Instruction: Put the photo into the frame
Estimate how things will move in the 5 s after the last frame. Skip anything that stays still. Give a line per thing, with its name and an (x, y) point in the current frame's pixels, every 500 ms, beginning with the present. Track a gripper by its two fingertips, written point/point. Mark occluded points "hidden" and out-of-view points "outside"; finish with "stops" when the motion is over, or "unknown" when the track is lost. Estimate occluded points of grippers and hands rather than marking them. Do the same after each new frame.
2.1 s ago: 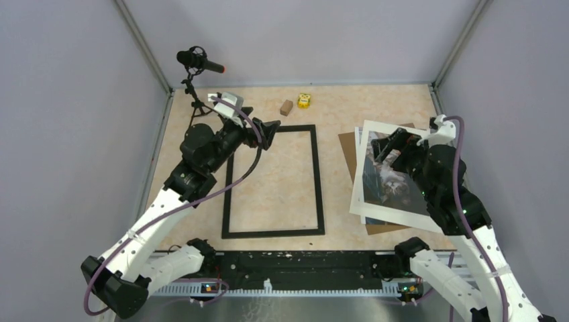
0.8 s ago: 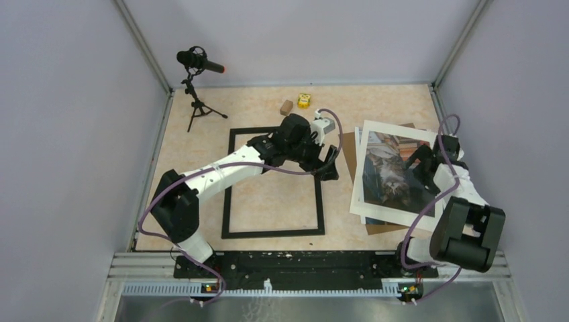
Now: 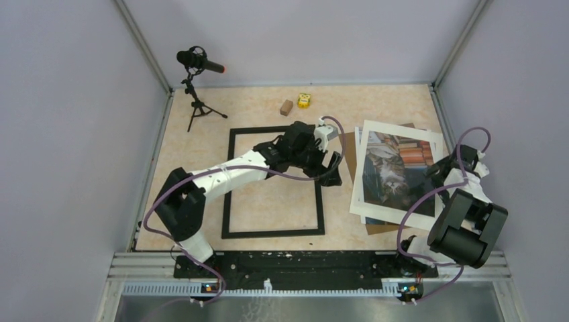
robot's left gripper: (325, 171)/(341, 183) (342, 183)/(360, 188) (353, 188)/(372, 194) (355, 187)/(373, 195) (353, 187)/(371, 195) (355, 193)/(371, 198) (355, 202)/(371, 204) (351, 205)/(368, 205) (351, 203)/(370, 207) (355, 208)/(373, 210) (353, 206)/(370, 203)
robot's right gripper: (430, 179)/(445, 201) (431, 178)/(444, 201) (434, 181)/(447, 205) (433, 181)/(446, 204) (431, 172)/(443, 195) (427, 168)/(439, 190) stops

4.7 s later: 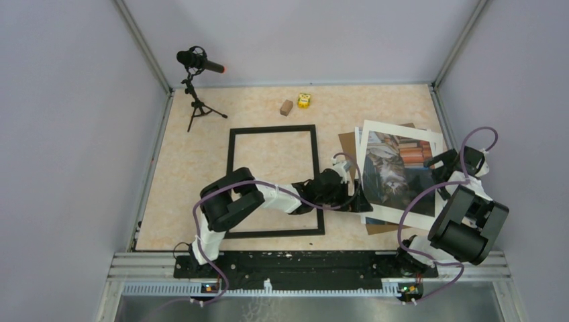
clear glazing sheet: (400, 174) (400, 174) (400, 174) (400, 174) (395, 174) (364, 173) (320, 177) (302, 180) (296, 181) stops
white mat border: (399, 175) (399, 175) (399, 175) (399, 175) (399, 174) (398, 173) (398, 173) (397, 176) (394, 181) (393, 181) (388, 181)
robot's left gripper: (354, 207)/(372, 208) (356, 205)/(372, 201) (356, 202)/(367, 196) (368, 192)/(372, 190) (362, 190)/(362, 190) (338, 177)/(338, 177) (280, 187)/(280, 187) (260, 196)/(260, 196) (256, 200)/(256, 200) stops
robot's right gripper: (426, 167)/(438, 189) (424, 165)/(435, 188) (424, 165)/(435, 187) (423, 165)/(435, 187) (421, 163)/(433, 186) (397, 161)/(413, 179) (353, 166)/(370, 175) (342, 186)/(354, 195) (335, 188)/(345, 195) (333, 186)/(341, 193) (326, 185)/(330, 189)

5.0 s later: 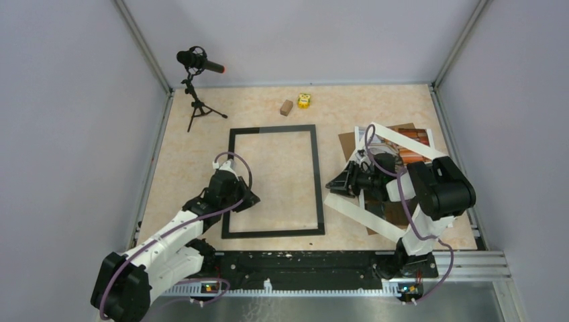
clear glazing sheet: (296, 181) (294, 180) (289, 176) (285, 172) (282, 171) (281, 171) (280, 171) (280, 170) (278, 168) (268, 160) (260, 166)
robot's left gripper: (256, 200)/(259, 199) (241, 186)/(263, 180) (258, 116)/(279, 117) (267, 124)/(290, 133) (259, 126)/(283, 134) (259, 126)/(283, 134) (261, 127)/(285, 136) (262, 128)/(285, 136) (254, 125)/(279, 132) (224, 117)/(251, 120) (222, 117)/(249, 119)
robot's right gripper: (326, 185)/(330, 189) (326, 182)/(326, 182) (323, 179)/(323, 179) (321, 174)/(321, 174) (318, 173)/(318, 173) (318, 176)/(319, 180) (315, 165)/(319, 170) (312, 161)/(315, 164) (314, 158)/(314, 158) (284, 150)/(284, 150) (266, 153)/(266, 153)

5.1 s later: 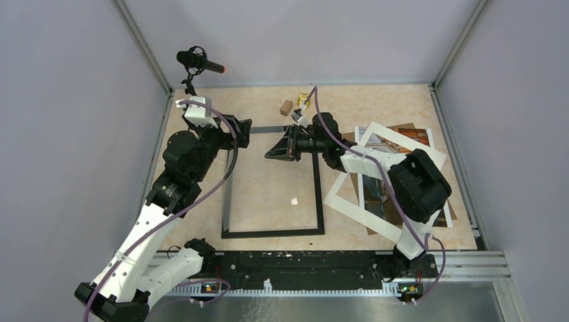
clear glazing sheet: (259, 168) (264, 175) (267, 177) (269, 178) (269, 178) (270, 179) stops
robot's left gripper: (222, 117)/(249, 119) (224, 118)/(251, 120) (228, 119)/(255, 121) (229, 119)/(256, 121) (230, 119)/(256, 122) stops
robot's right gripper: (265, 155)/(265, 155) (281, 165)/(281, 165) (290, 170)/(290, 170) (291, 168)/(291, 168) (291, 171)/(291, 172) (293, 175)/(293, 175) (293, 176)/(293, 176) (293, 177)/(293, 178) (295, 180)/(301, 182) (301, 181)/(310, 184) (305, 180)/(316, 183)

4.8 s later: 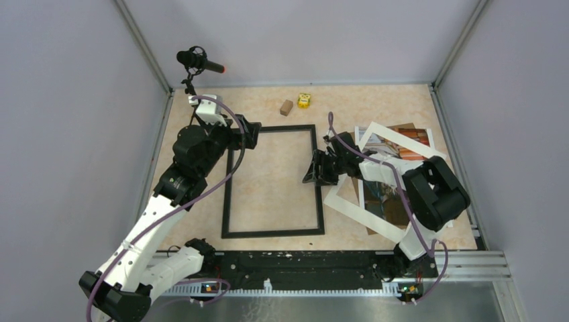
robot's left gripper: (233, 120)/(259, 123) (234, 120)/(260, 123) (236, 121)/(261, 124) (252, 127)/(276, 132) (271, 139)/(293, 145) (314, 175)/(331, 187) (325, 189)/(345, 196) (331, 195)/(350, 198) (332, 198)/(350, 199) (331, 196)/(350, 198) (328, 181)/(346, 181)
robot's right gripper: (304, 180)/(314, 183) (306, 182)/(318, 184) (309, 183)/(326, 183) (338, 192)/(360, 195) (361, 185)/(384, 196) (399, 190)/(416, 212) (366, 191)/(382, 205) (381, 189)/(398, 208) (407, 206)/(420, 231) (410, 206)/(421, 232) (394, 200)/(409, 223)

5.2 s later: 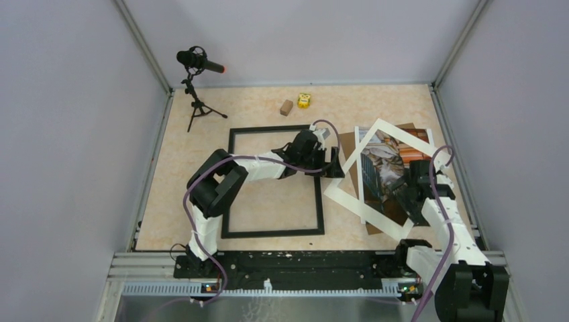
white mat border: (389, 177) (389, 177) (389, 177) (395, 173) (396, 170) (391, 163) stops
robot's left gripper: (326, 174)/(344, 176) (331, 182)/(348, 188) (338, 203)/(354, 207) (337, 190)/(355, 191) (335, 184)/(352, 183) (335, 183)/(352, 182) (336, 184)/(353, 185) (343, 188)/(360, 192) (344, 187)/(362, 188) (347, 186)/(364, 188) (350, 179)/(367, 182)
robot's right gripper: (394, 192)/(410, 214) (366, 177)/(384, 193) (383, 180)/(400, 200) (400, 201)/(415, 225) (384, 207)/(402, 228) (374, 184)/(389, 204) (381, 192)/(398, 212) (377, 194)/(394, 214) (375, 194)/(391, 214) stops

